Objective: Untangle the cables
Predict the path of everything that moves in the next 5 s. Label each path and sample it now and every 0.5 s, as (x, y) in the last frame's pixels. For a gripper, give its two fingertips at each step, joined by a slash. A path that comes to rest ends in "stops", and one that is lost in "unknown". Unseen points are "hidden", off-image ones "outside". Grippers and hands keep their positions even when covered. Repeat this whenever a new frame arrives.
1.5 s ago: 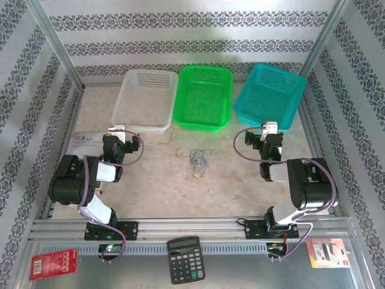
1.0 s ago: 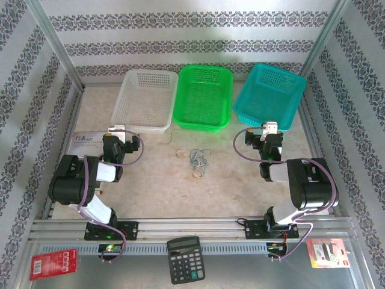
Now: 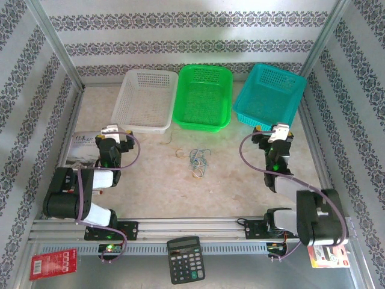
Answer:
robot's left gripper: (105, 134)/(127, 132) (94, 119)/(115, 110) (118, 138)/(137, 129) (140, 147)/(158, 142) (150, 147)/(165, 145) (156, 141)/(166, 138) (155, 145)/(165, 143) (158, 142)/(166, 141) (160, 144)/(164, 143) (161, 139)/(161, 139) (159, 139)/(168, 137)
robot's right gripper: (260, 127)/(282, 131) (271, 121)/(287, 131) (221, 122)/(236, 123) (193, 145)/(213, 141) (200, 141)/(220, 139) (199, 144)/(215, 143) (199, 144)/(215, 143) (198, 145)/(213, 143) (198, 145)/(212, 144) (196, 143)/(209, 142) (191, 137)/(203, 137)

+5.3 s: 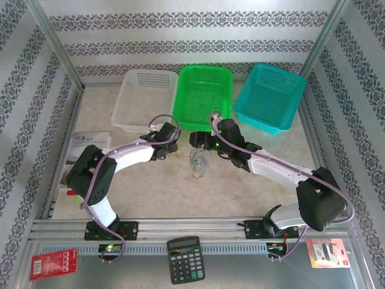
thin yellow cable: (165, 138) (165, 138) (166, 138) (168, 138) (171, 138) (173, 135) (173, 134) (173, 134) (173, 134) (177, 131) (183, 130)
robot's left gripper: (161, 148)/(171, 144) (161, 150)/(170, 143) (164, 147)/(171, 142) (168, 144)/(170, 142) (167, 145)/(167, 145) (165, 137)/(165, 137) (166, 133)/(166, 133) (167, 133)/(167, 133) (167, 133)/(167, 133) (169, 133)/(171, 132) (166, 132)/(180, 133)
robot's right gripper: (191, 136)/(203, 137) (191, 138)/(203, 138) (192, 140)/(204, 140) (192, 140)/(204, 140) (192, 140)/(204, 140) (189, 135)/(201, 136) (187, 120)/(197, 125) (185, 118)/(191, 124) (186, 121)/(187, 121) (193, 117)/(193, 118) (190, 110)/(190, 110)

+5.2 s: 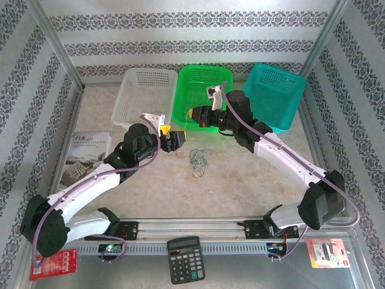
thin yellow cable: (186, 130) (183, 129) (180, 122) (183, 120) (173, 111) (154, 101) (144, 105) (145, 109) stops
robot's left gripper: (171, 127)/(185, 132) (184, 128)/(188, 130) (188, 133)/(188, 133) (187, 132)/(188, 132) (176, 112)/(176, 112) (147, 86)/(147, 86) (144, 99)/(147, 98) (136, 98)/(156, 96) (151, 120)/(168, 116) (154, 131)/(171, 126) (154, 131)/(171, 126)
robot's right gripper: (190, 112)/(190, 112) (186, 113)/(186, 113) (192, 103)/(192, 103) (209, 103)/(209, 103) (203, 112)/(210, 114) (207, 124)/(215, 127) (208, 138)/(217, 139) (209, 150)/(220, 151) (205, 160)/(215, 160) (203, 161)/(211, 162) (203, 163)/(210, 163)

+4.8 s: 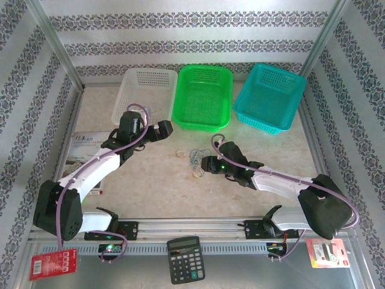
thin blue cable: (199, 159) (199, 159) (199, 159) (199, 161) (197, 158) (197, 155) (196, 152) (196, 150) (195, 150) (194, 148) (193, 144)
thin white cable: (198, 163) (198, 163) (198, 164) (198, 166) (196, 164) (196, 161) (194, 156) (194, 154) (193, 155) (192, 154) (192, 150)
robot's left gripper: (154, 131)/(171, 126) (154, 130)/(171, 126) (156, 130)/(172, 126) (170, 135)/(184, 137) (184, 146)/(196, 151) (189, 145)/(200, 150) (194, 147)/(198, 149) (195, 150)/(195, 150) (185, 152)/(195, 156) (179, 142)/(194, 150) (191, 135)/(199, 140)
robot's right gripper: (203, 162)/(210, 162) (205, 163)/(209, 163) (207, 159)/(207, 159) (202, 145)/(202, 145) (199, 140)/(199, 140) (198, 140)/(198, 140) (196, 127)/(196, 127) (200, 111)/(200, 112) (202, 117)/(202, 117) (198, 126)/(198, 126) (194, 125)/(194, 125)

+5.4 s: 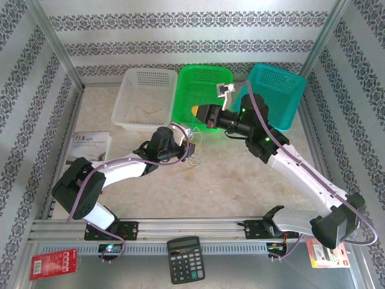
thin blue cable: (192, 141) (192, 137) (194, 147) (195, 150) (194, 150) (194, 147) (195, 144) (196, 142) (196, 138) (197, 140) (196, 148)
thin white cable: (192, 147) (192, 146) (192, 149) (194, 152) (194, 152) (192, 154) (192, 150) (192, 145) (192, 144) (196, 147) (200, 152)
robot's left gripper: (192, 144)/(196, 146) (191, 147)/(193, 148) (180, 144)/(193, 151) (183, 139)/(193, 145) (187, 145)/(192, 148) (188, 151)/(188, 151) (184, 155)/(184, 155) (180, 156)/(180, 156) (176, 161)/(176, 161) (170, 156)/(182, 160) (170, 140)/(186, 148)
robot's right gripper: (193, 109)/(193, 109) (199, 100)/(199, 100) (199, 112)/(199, 112) (197, 118)/(197, 118) (196, 119)/(196, 119) (206, 112)/(206, 112) (212, 107)/(212, 107) (211, 105)/(211, 105) (218, 87)/(218, 87) (210, 95)/(210, 95) (200, 110)/(200, 110)

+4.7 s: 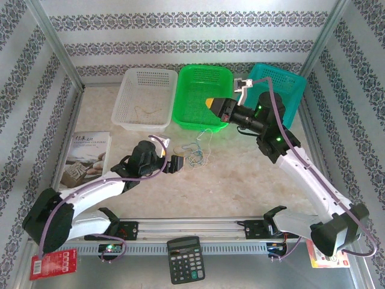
thin blue cable: (197, 145) (196, 149) (194, 148) (189, 136) (188, 132) (195, 133) (195, 133) (194, 134) (193, 130) (195, 120) (196, 110)
thin white cable: (200, 150) (199, 152) (197, 151) (188, 152) (187, 151) (193, 149) (193, 149) (193, 150) (192, 151) (191, 154) (189, 156)
thin yellow cable: (190, 157) (193, 160) (189, 157) (185, 162) (186, 163) (189, 163) (189, 162) (189, 162) (189, 163) (188, 164) (187, 166)
robot's left gripper: (167, 152)/(182, 158) (177, 129)/(193, 138) (192, 130)/(197, 133) (191, 146)/(191, 146) (187, 149)/(190, 151) (181, 156)/(188, 159) (175, 150)/(186, 157) (182, 153)/(191, 159) (191, 153)/(195, 155) (187, 167)/(187, 167) (186, 170)/(186, 170)
robot's right gripper: (206, 102)/(207, 102) (195, 115)/(195, 115) (188, 115)/(188, 115) (195, 92)/(196, 92) (200, 86)/(200, 86) (201, 75)/(202, 75) (201, 75)/(201, 75) (199, 78)/(199, 78) (196, 80)/(196, 80) (202, 60)/(202, 60) (216, 31)/(216, 32)

